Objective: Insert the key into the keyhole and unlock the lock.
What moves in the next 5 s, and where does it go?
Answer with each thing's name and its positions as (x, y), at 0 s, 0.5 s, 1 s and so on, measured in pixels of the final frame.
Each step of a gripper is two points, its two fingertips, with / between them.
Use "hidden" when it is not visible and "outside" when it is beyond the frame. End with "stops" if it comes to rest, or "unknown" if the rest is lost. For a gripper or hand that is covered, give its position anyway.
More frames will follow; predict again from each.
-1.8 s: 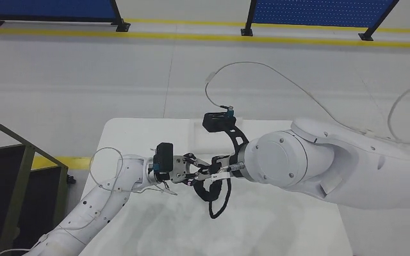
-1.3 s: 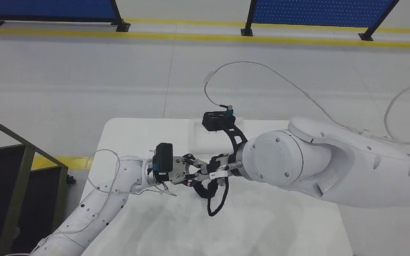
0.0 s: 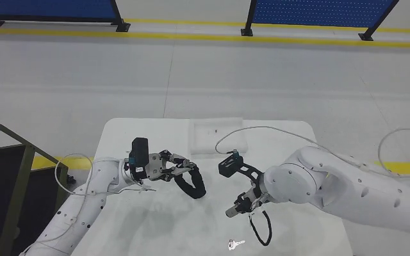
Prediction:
black chain lock: (190, 180) (186, 182) (183, 182) (183, 182) (183, 182) (183, 182) (181, 180) (177, 176) (166, 173) (156, 170) (157, 170)
small silver key: (236, 244) (236, 244) (236, 244) hidden hidden hidden hidden (222, 207) (221, 182) (220, 156) (215, 143)
robot's left gripper: (190, 159)/(190, 159) (185, 163)/(185, 164) (184, 163)/(184, 164) (184, 163)/(184, 164) (184, 163)/(184, 164) (184, 163)/(184, 164) (184, 163)/(184, 164) (177, 155)/(177, 155) (161, 150)/(162, 150) (157, 150)/(157, 150) (157, 150)/(157, 150)
robot's right gripper: (226, 216)/(254, 188) (219, 233)/(251, 207) (219, 234)/(251, 208) outside/(244, 232) outside/(239, 236) (220, 253)/(230, 245) (224, 244)/(224, 244) (222, 208)/(222, 208) (220, 165)/(221, 165) (218, 156)/(218, 156) (219, 155)/(219, 155)

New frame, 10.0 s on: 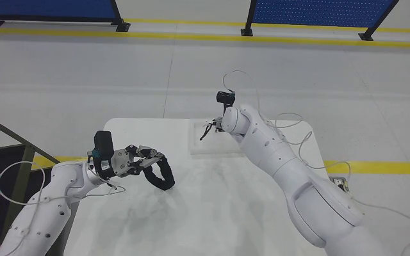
small silver key: (215, 122) (212, 122) (210, 122) (206, 124) (203, 124) (202, 124) (203, 123) (204, 123) (205, 122) (206, 120) (205, 119)
robot's right gripper: (217, 125)/(217, 125) (216, 127)/(216, 127) (210, 123)/(222, 126) (208, 125)/(220, 129) (209, 127)/(218, 131) (207, 126)/(219, 132) (206, 125)/(220, 132) (209, 125)/(218, 131) (214, 129)/(215, 129) (214, 127)/(215, 128) (214, 123)/(215, 123)

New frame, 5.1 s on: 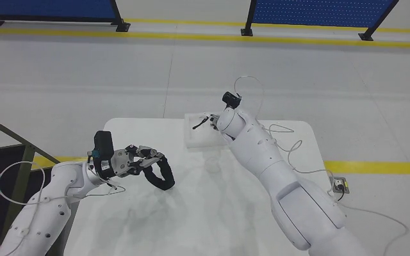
small silver key: (205, 118) (206, 120) (205, 124) (208, 127) (209, 133) (208, 134) (207, 132) (207, 131) (207, 132) (206, 132) (206, 127)
robot's right gripper: (214, 122)/(215, 122) (202, 117)/(223, 125) (200, 122)/(221, 124) (204, 127)/(219, 127) (206, 135)/(220, 134) (200, 142)/(214, 140) (203, 132)/(218, 132) (204, 133)/(216, 134) (203, 132)/(214, 134) (211, 134)/(212, 134) (212, 129)/(213, 129)

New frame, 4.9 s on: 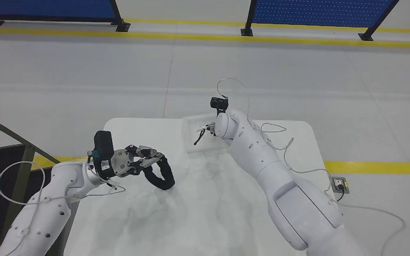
black chain lock: (158, 170) (158, 170) (158, 170) (158, 170) (158, 170) (175, 176) (189, 180) (190, 182) (194, 182) stops
small silver key: (206, 127) (204, 127) (207, 147) (209, 151) (209, 152) (207, 168) (207, 180) (208, 181) (209, 181) (211, 176) (213, 172)
robot's left gripper: (157, 150)/(157, 150) (157, 150)/(157, 150) (157, 150)/(157, 150) (157, 150)/(157, 150) (157, 150)/(157, 150) (177, 159)/(177, 160) (195, 164)/(195, 165) (196, 165)/(196, 165) (204, 166)/(204, 167) (204, 164)/(204, 165) (201, 160)/(201, 161)
robot's right gripper: (211, 129)/(212, 129) (206, 130)/(207, 130) (209, 149)/(209, 149) (209, 158)/(210, 158) (212, 155)/(212, 155) (215, 168)/(215, 168) (211, 184)/(212, 184) (211, 185)/(211, 184) (216, 185)/(216, 184) (215, 177)/(215, 176) (215, 175)/(215, 175)

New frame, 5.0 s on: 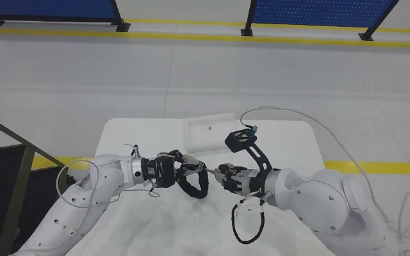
small silver key: (213, 172) (215, 175) (214, 175) (212, 177) (213, 177) (214, 177) (214, 177) (213, 177) (212, 177) (210, 171) (208, 164)
robot's left gripper: (201, 160)/(201, 161) (202, 163)/(202, 163) (204, 165)/(204, 165) (205, 165)/(205, 166) (206, 166)/(206, 166) (207, 167)/(207, 167) (209, 167)/(209, 168) (212, 169)/(212, 169) (212, 169)/(212, 170) (207, 167)/(207, 168) (205, 164)/(205, 165)
robot's right gripper: (215, 175)/(215, 175) (217, 178)/(218, 178) (216, 179)/(216, 178) (215, 180)/(216, 180) (215, 180)/(215, 180) (215, 180)/(216, 180) (216, 180)/(217, 180) (214, 182)/(215, 182) (200, 187)/(222, 178) (194, 198)/(227, 161) (217, 219)/(230, 167)

